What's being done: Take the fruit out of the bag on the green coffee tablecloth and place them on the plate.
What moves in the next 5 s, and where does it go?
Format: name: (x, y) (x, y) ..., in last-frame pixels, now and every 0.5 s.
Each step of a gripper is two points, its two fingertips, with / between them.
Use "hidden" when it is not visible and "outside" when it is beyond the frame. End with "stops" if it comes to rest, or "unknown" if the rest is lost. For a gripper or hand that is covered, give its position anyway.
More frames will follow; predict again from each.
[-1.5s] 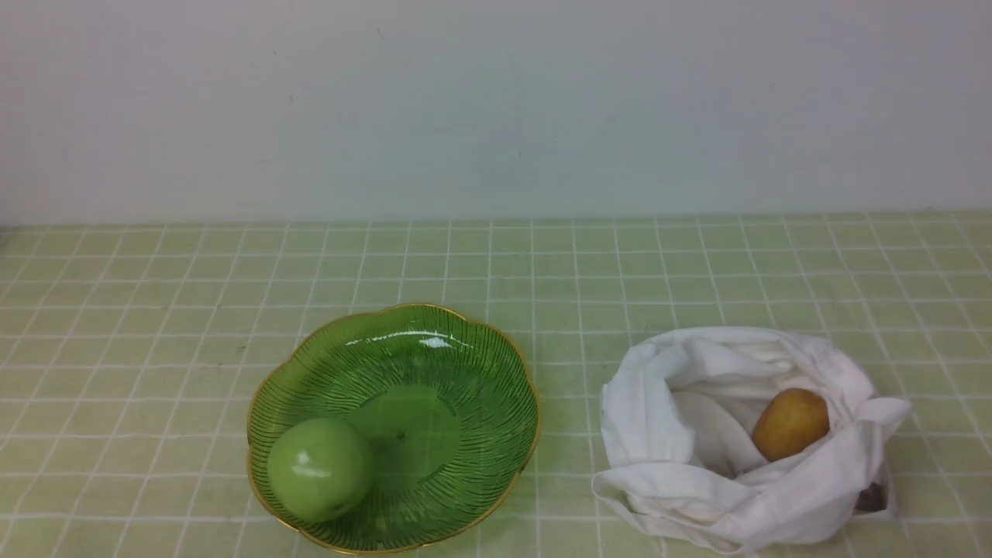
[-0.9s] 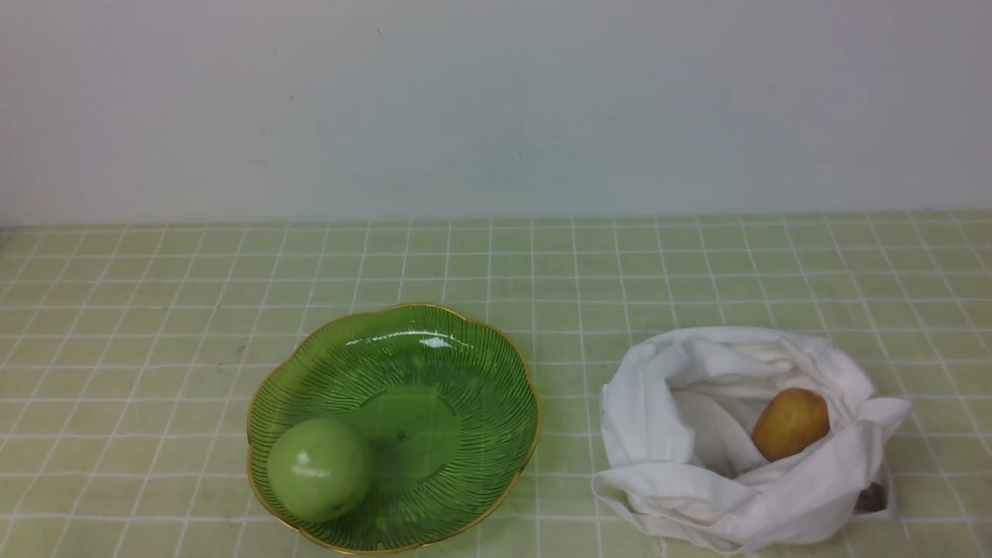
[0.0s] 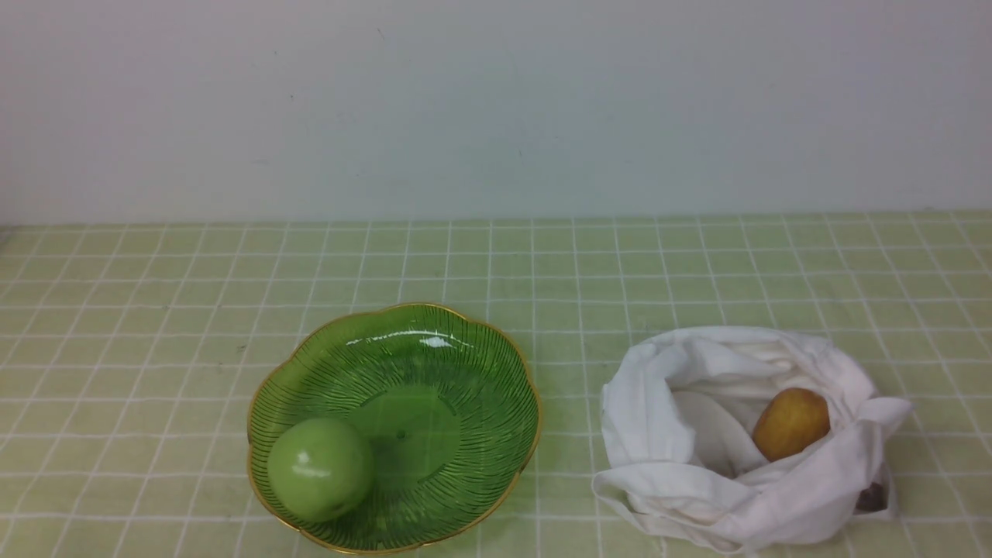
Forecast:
brown kiwi fruit: (791, 425) (791, 425) (791, 425) (792, 427) (791, 432) (794, 408) (792, 384) (768, 390) (767, 399) (772, 403) hidden
white cloth bag: (746, 439) (746, 439) (746, 439) (747, 440) (750, 441) (756, 430) (759, 419) (742, 423) (743, 423) (746, 424) (743, 413)
robot's right gripper: outside (961, 319)/(962, 319) (820, 407)/(823, 407) (775, 395)/(835, 389) (767, 423)/(825, 416) (783, 379)/(840, 372) (773, 374)/(830, 370) (743, 367)/(813, 367) (693, 384)/(764, 367) (738, 394)/(803, 358) (736, 419)/(797, 386)

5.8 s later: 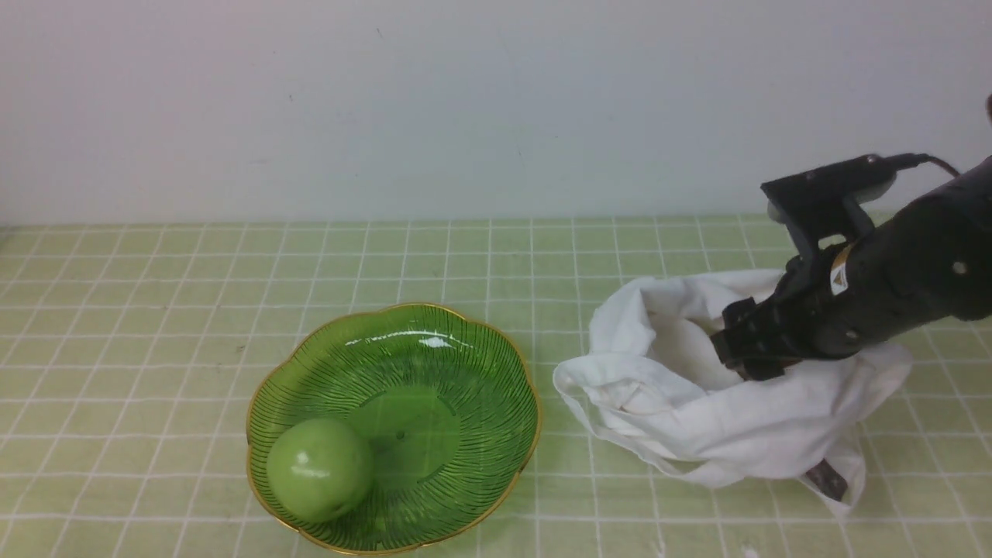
brown kiwi fruit: hidden hidden hidden (767, 412) (768, 417) (770, 387) (633, 363) (452, 388) (430, 438) (444, 427) (445, 426)
white cloth bag: (733, 383) (739, 416) (735, 419) stops
robot's right gripper: (736, 352)/(798, 331) (741, 395)/(800, 372) (733, 408)/(792, 383) (727, 400)/(793, 374) (729, 412)/(792, 383) (734, 381)/(792, 357) (643, 294)/(704, 270) (413, 403)/(463, 370) (405, 425)/(468, 380) (560, 166)/(562, 165) outside

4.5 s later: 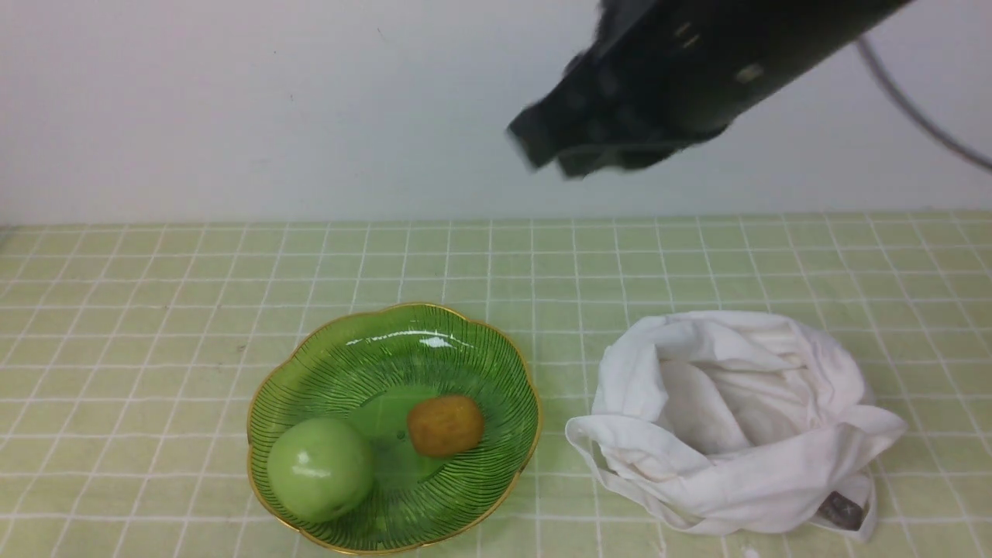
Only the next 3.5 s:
robot's right gripper: (572, 150)/(573, 149) outside outside outside outside outside stops

